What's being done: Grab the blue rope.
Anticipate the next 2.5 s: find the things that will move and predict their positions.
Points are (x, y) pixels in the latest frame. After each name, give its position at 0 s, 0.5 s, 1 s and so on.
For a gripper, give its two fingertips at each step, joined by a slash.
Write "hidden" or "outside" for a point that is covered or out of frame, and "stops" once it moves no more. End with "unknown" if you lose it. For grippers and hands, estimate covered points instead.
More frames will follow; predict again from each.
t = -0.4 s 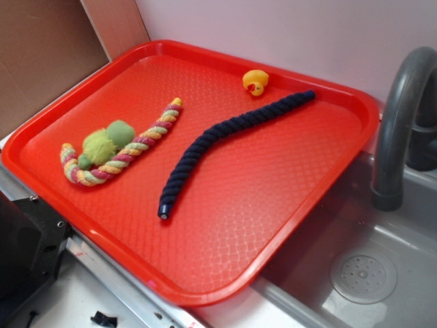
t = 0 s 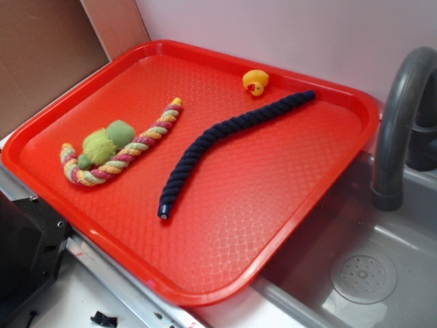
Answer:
dark blue rope: (220, 131) (220, 131) (220, 131) (220, 131) (225, 126) (212, 135)
robot's right gripper: outside (33, 33)/(75, 39) (148, 73)/(191, 85) (204, 114)/(238, 131) (230, 122)/(251, 134) (213, 128)/(226, 136)

